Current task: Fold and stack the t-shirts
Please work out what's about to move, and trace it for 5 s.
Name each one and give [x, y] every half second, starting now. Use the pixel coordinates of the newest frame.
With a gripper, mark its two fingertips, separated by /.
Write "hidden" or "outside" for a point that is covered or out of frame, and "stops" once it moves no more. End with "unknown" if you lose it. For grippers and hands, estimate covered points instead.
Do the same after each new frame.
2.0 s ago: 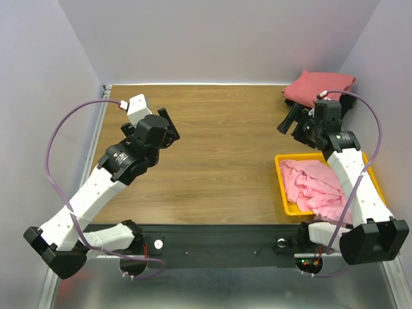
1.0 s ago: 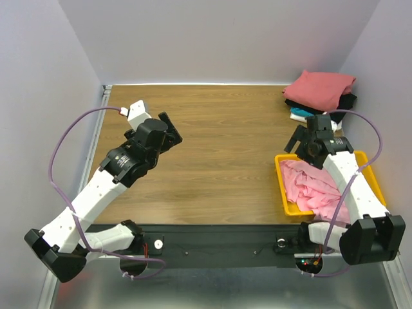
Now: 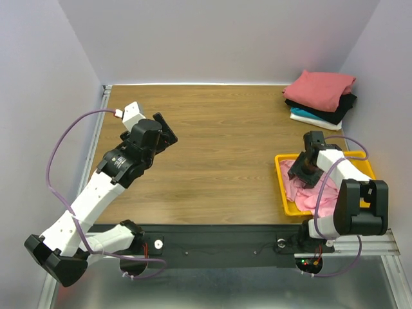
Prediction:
pink t-shirt: [317, 188] [317, 185] [324, 134] [265, 115] [218, 127] [205, 144] [205, 144] [205, 144] [205, 144] [203, 143] [197, 136]
robot's left gripper: [150, 143]/[171, 132] [149, 143]/[170, 131] [151, 142]/[172, 132] [153, 141]/[174, 132] [150, 144]/[171, 133] [156, 153]/[177, 143] [181, 147]/[198, 142] [189, 146]/[202, 143] [193, 147]/[201, 145] [198, 141]/[198, 141] [176, 112]/[176, 112]
robot's right gripper: [294, 180]/[305, 187] [308, 172]/[308, 172] [335, 115]/[335, 115] [287, 79]/[287, 79] [217, 103]/[232, 104] [225, 147]/[244, 144] [226, 161]/[244, 159] [226, 163]/[244, 161] [226, 163]/[244, 161] [222, 164]/[240, 161] [198, 173]/[214, 169]

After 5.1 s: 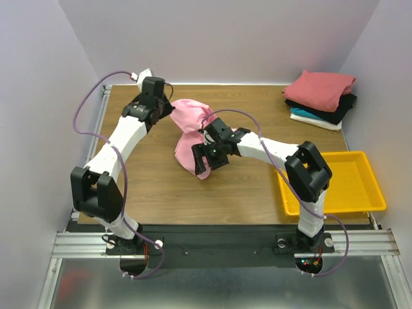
pink t-shirt: [196, 135] [195, 138] [191, 133] [187, 127] [203, 141] [203, 141] [203, 141] [203, 142] [202, 133] [198, 114] [195, 106]
robot's left gripper: [170, 109]/[170, 109] [164, 117]/[164, 117] [122, 93]/[122, 93] [120, 113]/[120, 113] [130, 142]/[130, 142] [131, 147]/[131, 147] [131, 148]/[131, 148] [131, 148]/[131, 148] [130, 136]/[130, 136] [117, 78]/[117, 78] [96, 64]/[96, 64]
robot's right gripper: [196, 173]/[212, 168] [203, 173]/[206, 171] [247, 113]/[247, 113] [262, 130]/[272, 130] [255, 150]/[273, 150] [240, 150]/[253, 150] [234, 145]/[244, 145] [238, 148]/[238, 148] [245, 129]/[245, 129] [266, 75]/[266, 75] [302, 65]/[302, 65]

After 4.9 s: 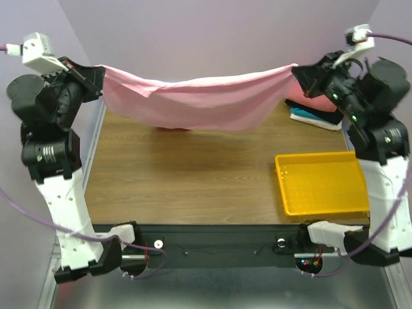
pink t-shirt: [195, 102] [192, 135] [191, 160] [190, 108] [194, 108] [186, 153] [196, 172] [192, 165] [192, 165] [192, 165] [192, 162]
robot's left gripper: [101, 66]/[101, 66] [80, 46]/[80, 46] [121, 80]/[121, 80] [111, 62]/[111, 62] [81, 61]/[81, 61] [88, 65]/[88, 65] [146, 89]/[161, 79] [162, 98]/[178, 90] [154, 129]/[172, 121] [150, 143]/[168, 136] [152, 142]/[170, 136]
robot's right gripper: [295, 65]/[295, 65] [319, 54]/[319, 54] [274, 86]/[274, 86] [286, 72]/[286, 72] [317, 65]/[317, 65] [319, 74]/[319, 74] [265, 116]/[273, 118] [265, 112]/[280, 116] [240, 142]/[254, 143] [237, 151]/[251, 153] [239, 145]/[253, 146]

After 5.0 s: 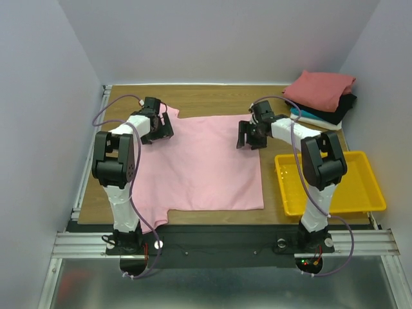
pink t-shirt: [192, 163] [194, 144] [196, 132] stops
robot's left gripper: [152, 142]/[169, 137] [158, 124]/[175, 119] [163, 112]/[180, 107] [143, 119]/[162, 112] [141, 175]/[158, 162] [145, 193]/[155, 175] [148, 192]/[154, 178] [147, 194]/[150, 185] [149, 190]/[149, 189] [149, 188]/[149, 188] [147, 186]/[147, 186]
robot's right gripper: [239, 146]/[253, 147] [239, 129]/[253, 131] [244, 118]/[259, 120] [244, 120]/[260, 121] [250, 138]/[266, 140] [252, 146]/[268, 148] [252, 149]/[269, 151] [252, 152]/[268, 155] [253, 157]/[269, 160] [253, 163]/[269, 165] [259, 169]/[269, 170]

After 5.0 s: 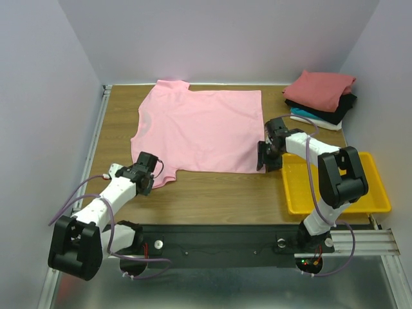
pink t-shirt: [196, 132] [196, 132] [198, 133] [202, 130] [201, 126] [200, 123] [201, 120] [201, 119] [201, 117] stops
robot's left gripper: [147, 186]/[147, 186] [143, 181]/[143, 181] [145, 171]/[145, 171] [153, 143]/[153, 143] [151, 132]/[151, 132] [155, 118]/[155, 118] [159, 112]/[159, 112] [159, 107]/[159, 107] [153, 107]/[153, 107] [155, 106]/[155, 106] [145, 91]/[159, 81]
robot's right gripper: [259, 169]/[269, 170] [263, 171]/[263, 171] [262, 169]/[262, 169] [256, 152]/[256, 152] [257, 142]/[257, 142] [258, 133]/[258, 133] [261, 131]/[261, 131] [262, 132]/[262, 132] [266, 126]/[266, 126] [266, 125]/[266, 125] [263, 104]/[276, 109]

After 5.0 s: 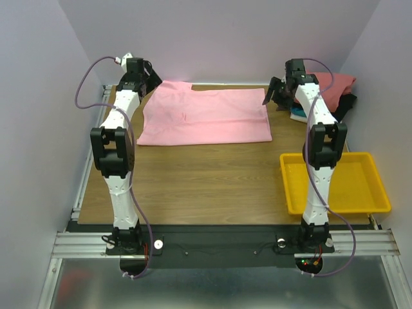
pink t-shirt: [202, 115] [202, 115] [202, 115] [202, 115] [202, 125] [201, 135] [202, 142] [202, 143] [200, 150] [200, 160] [202, 162]
robot's left gripper: [145, 91]/[159, 81] [167, 129]/[181, 121] [165, 129]/[179, 121] [162, 128]/[177, 121] [161, 135]/[176, 128] [155, 149]/[170, 142] [152, 160]/[168, 152] [158, 142]/[174, 134] [155, 159]/[171, 151] [148, 171]/[164, 161] [148, 123]/[166, 114]
robot's right gripper: [263, 104]/[276, 109] [256, 114]/[267, 119] [252, 116]/[263, 121] [253, 112]/[264, 117] [249, 128]/[260, 133] [248, 144]/[260, 148] [251, 156]/[263, 160] [248, 144]/[260, 147] [249, 155]/[261, 158] [250, 165]/[263, 168] [257, 117]/[270, 120]

